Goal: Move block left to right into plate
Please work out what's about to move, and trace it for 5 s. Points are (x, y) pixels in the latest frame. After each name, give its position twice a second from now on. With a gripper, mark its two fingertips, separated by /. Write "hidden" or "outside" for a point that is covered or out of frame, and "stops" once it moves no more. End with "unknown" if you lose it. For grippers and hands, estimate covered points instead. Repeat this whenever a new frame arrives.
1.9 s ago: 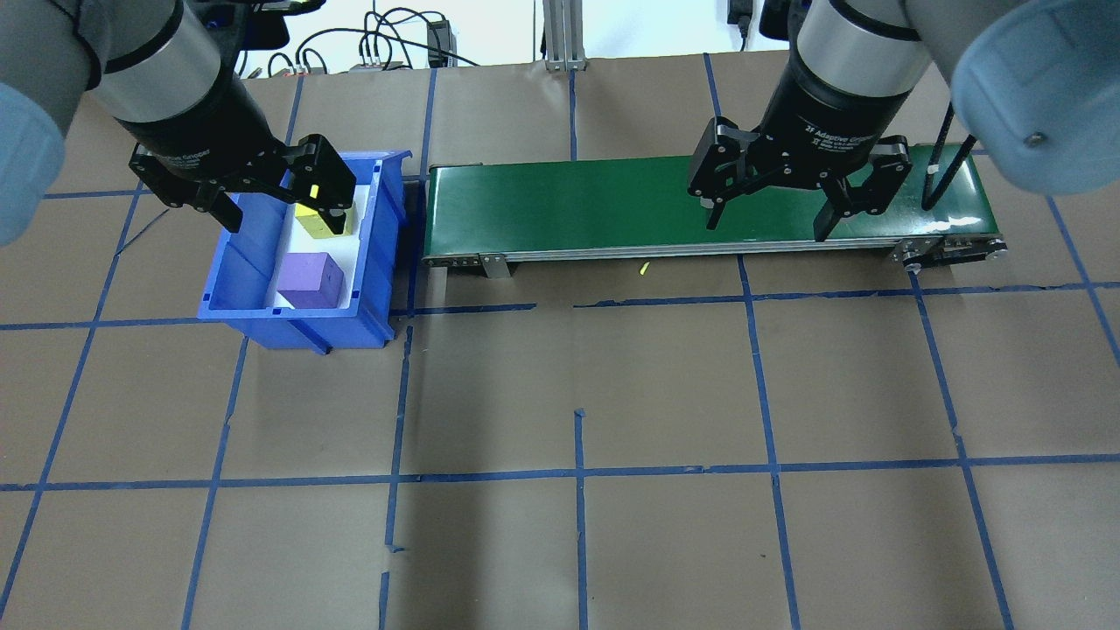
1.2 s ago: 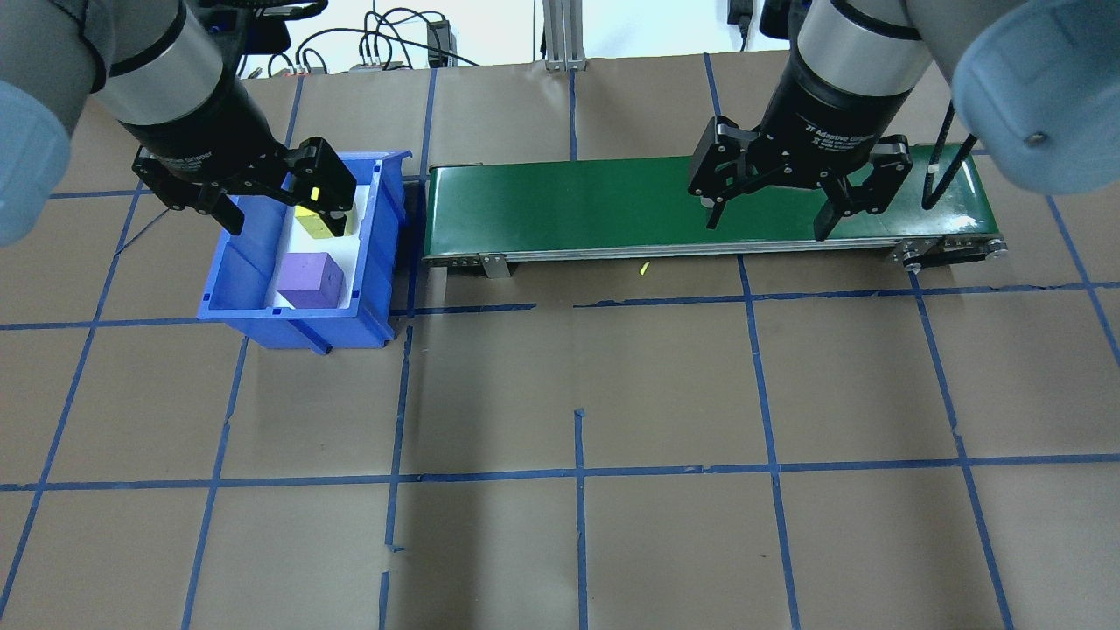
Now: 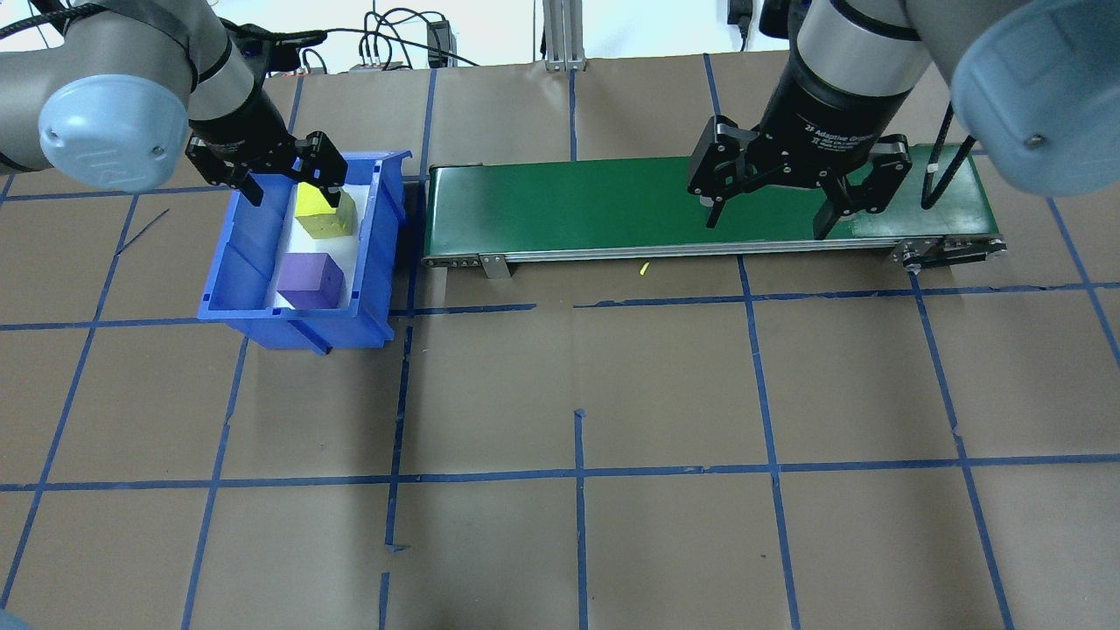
purple block: (310, 280) (310, 280) (310, 280) (313, 282) (301, 267) (322, 221) (367, 189) (431, 181) (453, 184) (464, 198) (477, 196)
robot's left gripper: (261, 198)/(333, 200) (254, 227)/(321, 225) (271, 257)/(331, 254) (308, 284)/(326, 284) (296, 269)/(312, 268) (305, 221)/(322, 220) (365, 191)/(381, 191) (429, 179)/(444, 179) (447, 183)/(464, 184) (432, 193)/(493, 194) (430, 187)/(493, 187)

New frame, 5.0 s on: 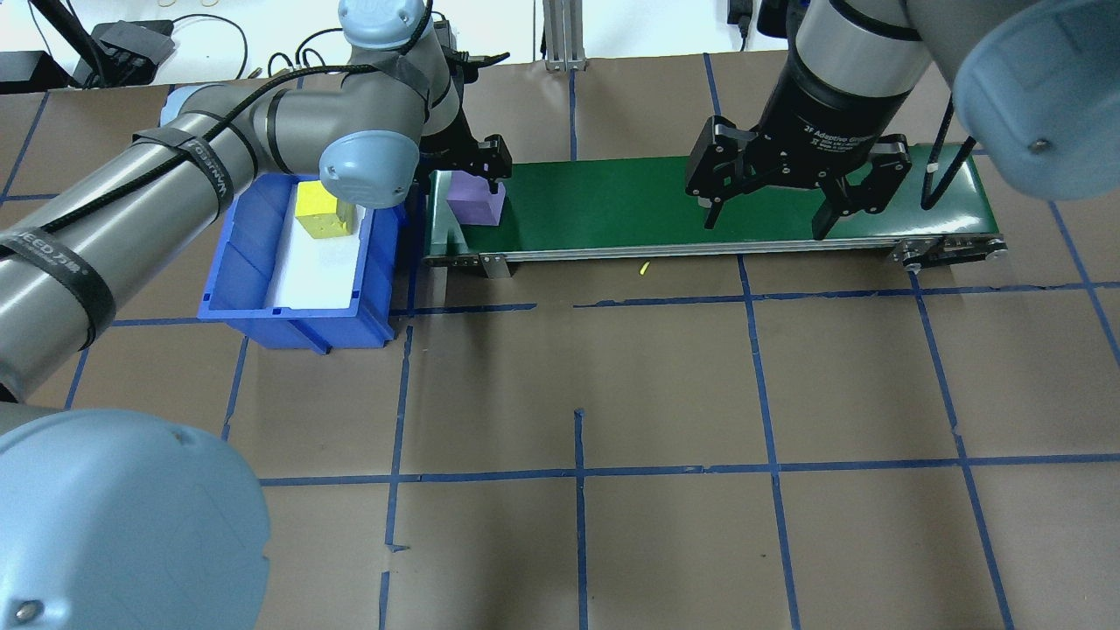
purple block: (476, 196) (500, 195) (524, 193) (547, 193) (569, 193) (592, 191) (614, 191) (636, 189) (659, 189) (681, 187) (704, 187)
yellow block: (325, 208) (325, 208) (325, 208) (325, 208) (325, 208) (327, 210) (329, 205) (313, 199) (301, 191) (348, 182) (418, 184)
robot's left gripper: (431, 189)/(493, 188) (389, 166)/(458, 164) (315, 161)/(384, 154) (275, 187)/(339, 180) (290, 203)/(347, 195) (315, 213)/(351, 207) (322, 207)/(339, 205) (310, 197)/(320, 195) (299, 191)/(305, 191) (348, 180)/(349, 179) (421, 181)/(422, 181)

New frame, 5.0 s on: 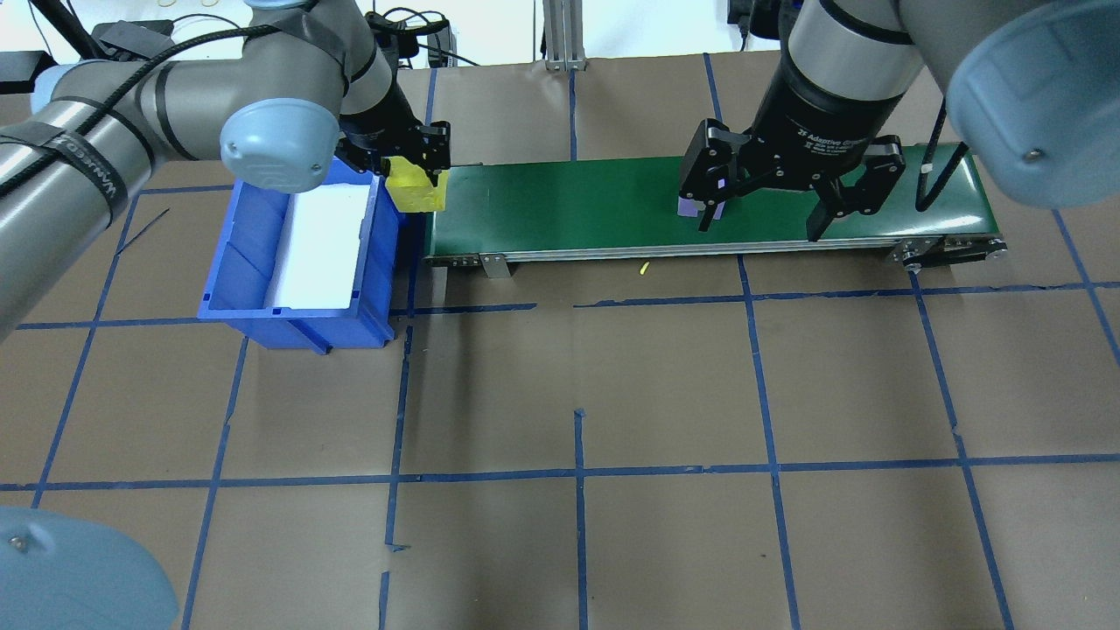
purple block: (703, 187) (726, 186) (748, 185) (774, 184) (798, 184) (812, 181) (829, 180) hidden hidden hidden hidden
yellow block: (417, 184) (449, 189) (470, 196) (478, 197) (497, 195) (519, 193) (542, 192) (567, 191) (593, 191) (616, 191) (640, 189)
robot's left gripper: (418, 181)/(419, 181) (473, 191)/(475, 191) (447, 191)/(492, 193) (437, 186)/(501, 188) (402, 176)/(474, 177) (298, 194)/(386, 192) (204, 211)/(308, 211) (203, 241)/(306, 241) (198, 235)/(303, 236) (198, 196)/(297, 210) (188, 205)/(291, 211)
robot's right gripper: (705, 222)/(807, 232) (711, 226)/(810, 235) (746, 234)/(835, 244) (777, 190)/(851, 201) (792, 170)/(855, 185) (782, 163)/(831, 175) (829, 182)/(848, 185) (994, 206)/(1014, 206) outside outside outside

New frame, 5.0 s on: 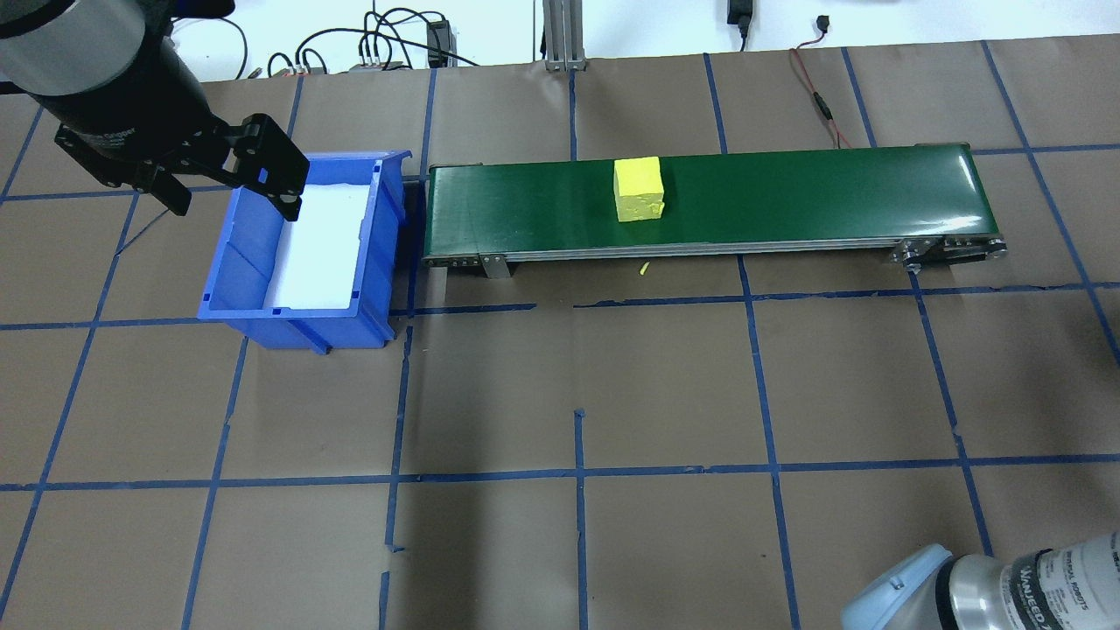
yellow block: (639, 189) (664, 188) (688, 186) (713, 185) (736, 185) (756, 185) (772, 185) (876, 178) (1092, 233) hidden hidden
robot's left gripper: (188, 205)/(291, 211) (184, 212)/(288, 215) (182, 229)/(289, 223) (181, 232)/(288, 224) (186, 242)/(289, 233) (200, 235)/(300, 226) (218, 233)/(297, 230) (238, 235)/(281, 234) (232, 234)/(275, 234) (213, 235)/(282, 234) (192, 232)/(292, 231)
robot's right gripper: outside outside (1012, 227)/(1067, 229) (842, 181)/(896, 186) (766, 179)/(816, 177) (740, 189)/(786, 187) (758, 205)/(776, 204) (847, 199)/(864, 199) (1086, 255)/(1104, 257) outside outside

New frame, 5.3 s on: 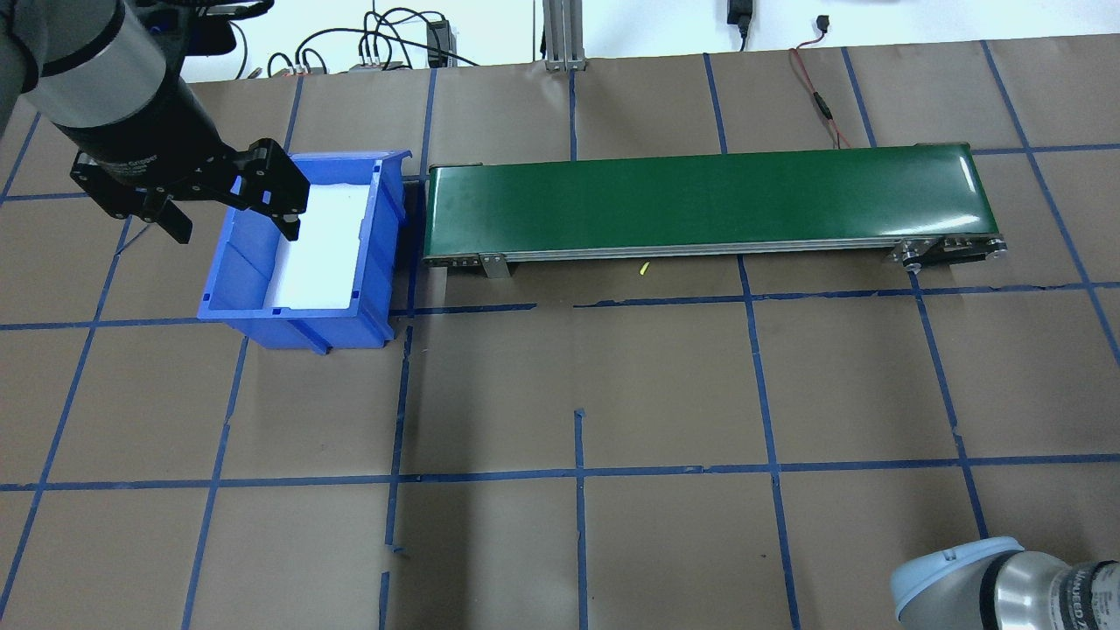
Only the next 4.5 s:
robot's right gripper: outside outside outside outside outside (963, 197)/(1002, 141) (840, 195)/(917, 169) (796, 193)/(900, 203) (796, 195)/(906, 219) (806, 198)/(919, 213)

